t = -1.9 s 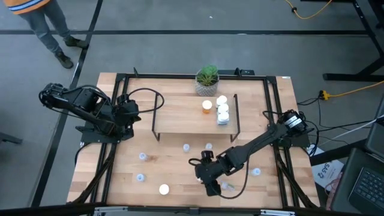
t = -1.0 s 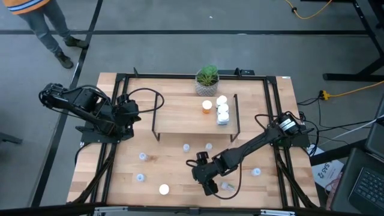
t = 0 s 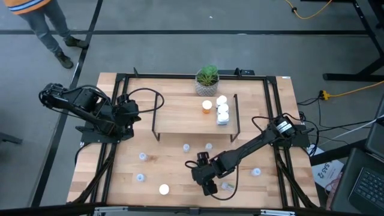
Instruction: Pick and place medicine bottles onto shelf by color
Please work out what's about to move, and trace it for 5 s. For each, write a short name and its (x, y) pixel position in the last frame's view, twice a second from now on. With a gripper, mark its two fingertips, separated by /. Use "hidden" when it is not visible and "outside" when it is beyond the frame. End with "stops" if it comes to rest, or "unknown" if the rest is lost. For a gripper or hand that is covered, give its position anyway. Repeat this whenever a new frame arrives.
orange bottle with white cap: hidden hidden hidden hidden hidden (221, 114) (210, 119) stops
robot's right gripper: (200, 182)/(198, 170) (199, 181)/(198, 171) (202, 177)/(200, 167) (205, 151)/(203, 141) (207, 129)/(207, 119) (221, 120)/(221, 109) (209, 126)/(209, 116) (205, 121)/(207, 113) stops

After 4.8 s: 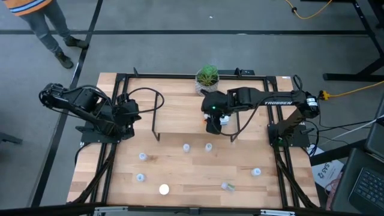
robot's left gripper: (141, 119)/(141, 119) (141, 119)/(141, 119) (141, 119)/(141, 119) (141, 119)/(141, 119) (141, 119)/(141, 119) (141, 119)/(141, 119) (141, 119)/(141, 119) (141, 119)/(141, 119) (144, 130)/(144, 130) (155, 168)/(154, 172) (160, 178)/(157, 185)
robot's right gripper: (205, 121)/(207, 111) (206, 121)/(208, 112) (205, 123)/(208, 112) (201, 121)/(205, 110) (206, 138)/(208, 128) (211, 134)/(212, 128) (209, 128)/(210, 122) (207, 130)/(209, 124) (220, 159)/(220, 152) (227, 171)/(227, 164) (233, 181)/(234, 174)

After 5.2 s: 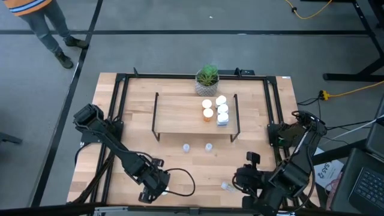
robot's left gripper: (160, 181)/(157, 189) (163, 178)/(161, 186) (169, 172)/(167, 180) (167, 172)/(165, 180) (166, 170)/(164, 179) (169, 171)/(166, 180) (163, 177)/(161, 187) (160, 185)/(158, 196) (162, 183)/(161, 195) (164, 182)/(163, 194) (165, 183)/(164, 195)

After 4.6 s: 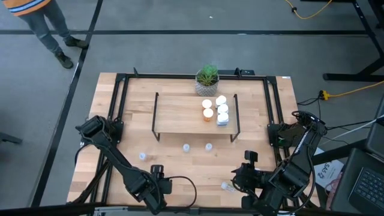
robot's left gripper: (164, 182)/(163, 194) (165, 184)/(164, 196) (166, 183)/(165, 195) (165, 183)/(165, 195) (165, 185)/(165, 196) (167, 184)/(166, 195) (166, 184)/(165, 194) (167, 184)/(166, 192) (179, 164)/(178, 172) (202, 128)/(202, 136) (208, 123)/(209, 131)
robot's right gripper: (232, 180)/(232, 173) (232, 181)/(232, 173) (232, 181)/(232, 173) (232, 181)/(232, 173) (232, 181)/(232, 173) (232, 181)/(232, 173) (233, 183)/(234, 175) (236, 187)/(236, 179) (237, 187)/(237, 179) (244, 194)/(243, 186) (246, 197)/(245, 189)

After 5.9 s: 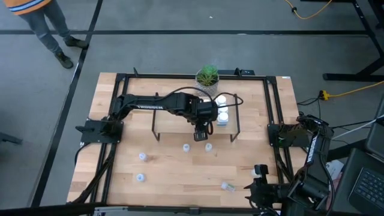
robot's left gripper: (205, 121)/(206, 129) (206, 120)/(208, 129) (209, 115)/(210, 126) (191, 120)/(192, 131) (199, 120)/(200, 130) (200, 116)/(202, 126) (198, 111)/(200, 121) (202, 111)/(204, 121) (197, 98)/(199, 108) (202, 95)/(205, 104) (197, 102)/(199, 112)

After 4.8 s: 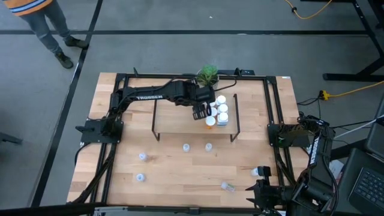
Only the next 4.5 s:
small clear bottle: (256, 172) (256, 172) (256, 172) (256, 172) hidden hidden hidden hidden hidden (193, 154)
robot's left gripper: (199, 95)/(202, 104) (201, 110)/(203, 120) (205, 110)/(207, 120) (184, 112)/(185, 123) (164, 119)/(165, 130) (142, 125)/(143, 136) (143, 133)/(144, 144) (144, 133)/(144, 144) (142, 137)/(141, 148) (139, 142)/(137, 154)
robot's right gripper: (247, 199)/(246, 190) (247, 199)/(246, 190) (247, 199)/(246, 191) (247, 200)/(246, 191) (244, 190)/(245, 183) (253, 181)/(258, 174) (253, 178)/(261, 170) (252, 177)/(258, 172) (246, 180)/(251, 176) (210, 183)/(210, 175)

